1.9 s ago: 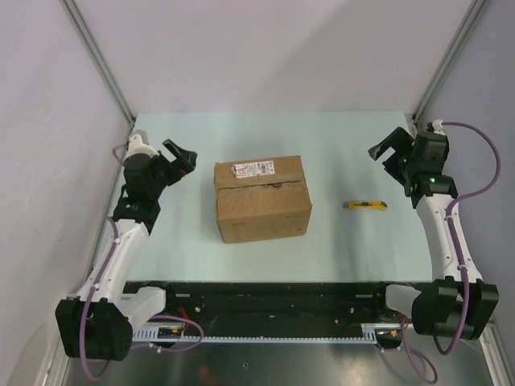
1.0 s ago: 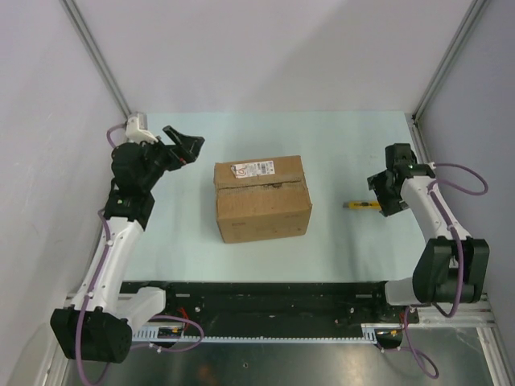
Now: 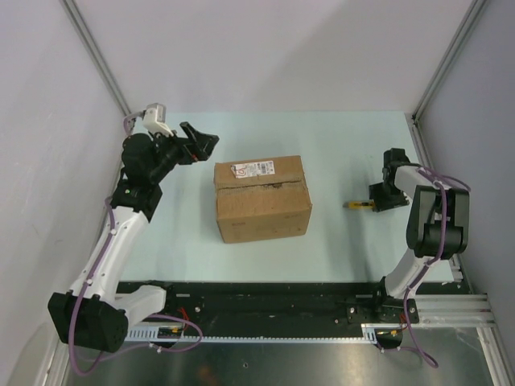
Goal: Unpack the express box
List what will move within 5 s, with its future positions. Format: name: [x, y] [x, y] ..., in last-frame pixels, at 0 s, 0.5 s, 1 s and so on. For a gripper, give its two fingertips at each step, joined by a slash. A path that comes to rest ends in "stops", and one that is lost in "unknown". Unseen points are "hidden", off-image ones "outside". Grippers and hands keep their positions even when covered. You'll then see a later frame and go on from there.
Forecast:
yellow utility knife: [365, 205] [366, 205] [364, 200] [348, 169] [334, 142] [325, 129] [320, 123] [318, 122] [313, 120] [308, 118] [297, 105]
robot's left gripper: [195, 139]/[217, 137] [181, 139]/[205, 132] [189, 137]/[212, 133] [231, 137]/[252, 138] [285, 141]/[304, 148] [299, 136]/[320, 147] [300, 134]/[317, 141] [305, 131]/[313, 135] [305, 131]/[314, 135] [310, 133]/[310, 133] [286, 114]/[286, 114]
robot's right gripper: [372, 200]/[376, 210] [374, 204]/[375, 209] [373, 200]/[375, 205] [373, 161]/[375, 166] [342, 130]/[344, 135] [332, 114]/[332, 119] [328, 113]/[329, 118] [327, 114]/[328, 119] [327, 114]/[328, 119] [327, 114]/[327, 119] [339, 104]/[347, 122]

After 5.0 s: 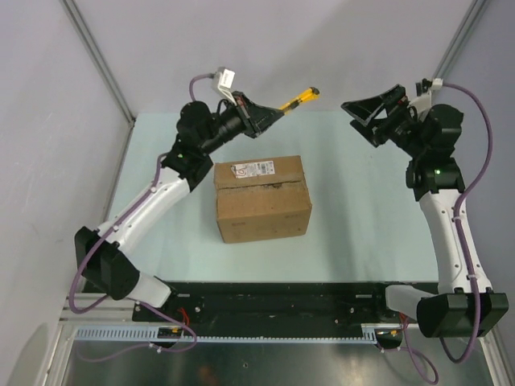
yellow utility knife: [295, 102] [302, 133] [290, 137] [290, 135] [292, 130] [293, 128] [292, 125] [311, 133] [326, 138] [328, 134] [329, 144]
robot's left gripper: [284, 113]/[284, 113] [285, 136]/[285, 136] [280, 141]/[280, 141] [280, 137]/[280, 137] [277, 135]/[277, 135] [277, 134]/[277, 134] [269, 128]/[272, 132] [243, 145]/[255, 147] [224, 174]/[231, 178] [234, 230]/[234, 230] [253, 147]/[275, 157]
robot's right gripper: [342, 105]/[350, 121] [317, 136]/[317, 130] [295, 130]/[295, 126] [295, 126]/[292, 123] [293, 130]/[291, 129] [290, 128]/[290, 127] [294, 123]/[294, 123] [303, 137]/[304, 137] [320, 136]/[321, 137] [310, 134]/[311, 134] [333, 142]/[334, 142]

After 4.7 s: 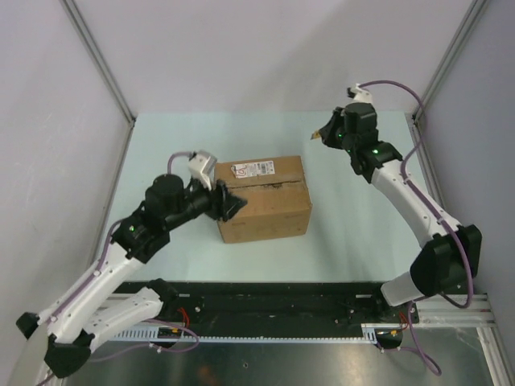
yellow utility knife: [328, 132] [329, 156] [328, 167] [327, 168] [326, 169] [325, 171] [324, 173] [325, 178] [324, 183] [325, 191] [325, 199]
robot's left gripper: [234, 193]/[247, 200] [276, 156]/[287, 160] [283, 154]/[293, 159] [287, 161]/[296, 165] [286, 163]/[296, 168] [286, 163]/[296, 168] [286, 164]/[296, 168] [290, 165]/[297, 168] [290, 166]/[297, 168] [294, 167]/[300, 169] [295, 168]/[300, 169]
robot's right gripper: [323, 131]/[324, 131] [326, 158]/[328, 158] [322, 160]/[323, 161] [322, 161]/[323, 162] [323, 169]/[324, 169] [321, 169]/[323, 169] [318, 171]/[319, 172] [319, 178]/[320, 178] [317, 181]/[318, 181] [319, 191]/[321, 191] [320, 197]/[322, 197]

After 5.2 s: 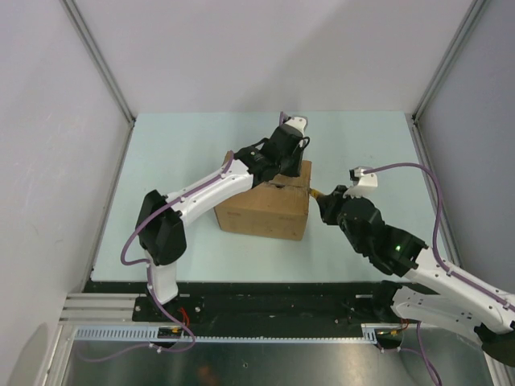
yellow utility knife: [324, 200] [336, 198] [328, 187] [325, 185] [323, 185] [321, 189] [320, 196] [318, 204] [319, 205] [324, 201] [321, 197]
robot's right gripper: [320, 199]/[321, 199] [334, 195]/[335, 196] [324, 182]/[325, 182] [322, 181]/[323, 181] [319, 182]/[320, 183] [316, 187]/[317, 187] [313, 197]/[315, 198] [313, 207]/[314, 207] [319, 208]/[320, 209] [321, 200]/[322, 201] [316, 194]/[317, 194]

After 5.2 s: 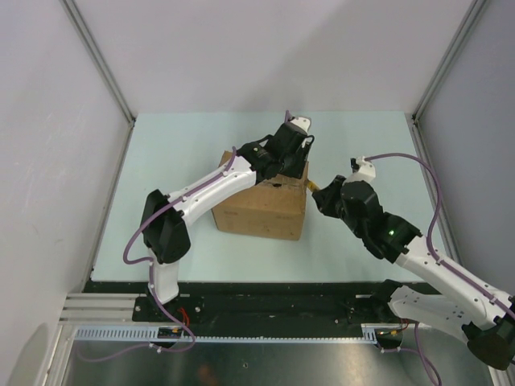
yellow utility knife: [319, 195] [319, 197] [317, 201] [317, 209] [323, 208] [325, 194] [318, 193] [318, 193] [319, 180] [320, 157] [318, 146]
robot's left gripper: [289, 166]/[302, 171] [288, 167]/[301, 171] [288, 168]/[301, 172] [288, 167]/[301, 172] [287, 165]/[310, 173] [281, 140]/[303, 146] [295, 165]/[305, 172] [301, 180]/[302, 183] [302, 181]/[302, 181] [304, 150]/[304, 150] [304, 147]/[304, 147]
robot's right gripper: [316, 193]/[318, 194] [315, 197]/[316, 197] [314, 203]/[315, 203] [314, 212]/[315, 212] [324, 212]/[325, 212] [322, 191]/[323, 191] [313, 193]/[313, 193] [310, 193]/[311, 192] [309, 189]/[317, 183] [317, 160]/[321, 156] [312, 151]/[314, 144]

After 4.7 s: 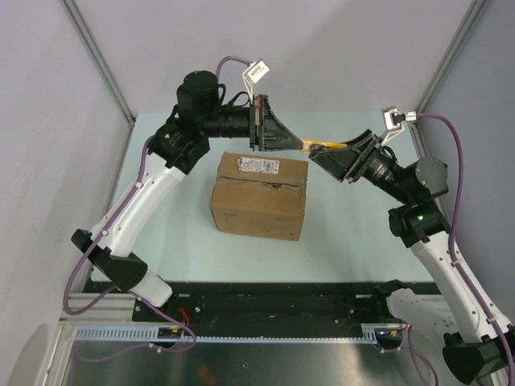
brown cardboard box: [259, 196] [259, 196] [259, 196] [259, 196] [260, 196] [264, 192] [267, 185] stops
yellow utility knife: [319, 146] [316, 147] [312, 148] [317, 141] [314, 135] [308, 134] [297, 143] [277, 136] [262, 139] [257, 145] [257, 145]
robot's left gripper: [304, 145]/[304, 145] [303, 146]/[303, 146] [282, 137]/[292, 141] [212, 175]/[212, 175] [219, 202]/[219, 202] [218, 190]/[218, 190] [223, 156]/[223, 156] [220, 137]/[236, 136] [236, 142]/[241, 142] stops
robot's right gripper: [311, 152]/[313, 148] [312, 147]/[312, 146] [312, 147]/[312, 146] [314, 139]/[315, 139] [311, 134]/[312, 134] [304, 132]/[305, 132] [293, 142]/[295, 142] [280, 126]/[281, 125] [255, 136]/[257, 136] [253, 142]/[254, 141] [251, 138]/[253, 137]

